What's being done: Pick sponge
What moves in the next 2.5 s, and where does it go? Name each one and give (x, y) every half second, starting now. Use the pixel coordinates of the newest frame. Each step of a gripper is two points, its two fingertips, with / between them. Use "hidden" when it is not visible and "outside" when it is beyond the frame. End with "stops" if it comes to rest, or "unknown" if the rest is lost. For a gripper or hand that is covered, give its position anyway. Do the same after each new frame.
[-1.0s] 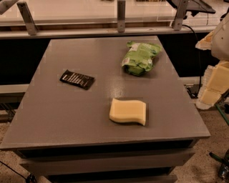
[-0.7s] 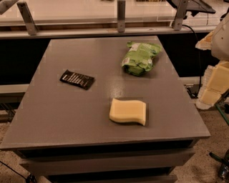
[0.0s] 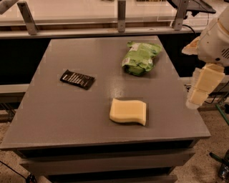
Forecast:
robot gripper: (191, 107)/(182, 51) (177, 112)/(168, 62) (165, 121)/(155, 73) (154, 126)/(143, 80) (145, 128)/(136, 89) (141, 123)/(136, 96)

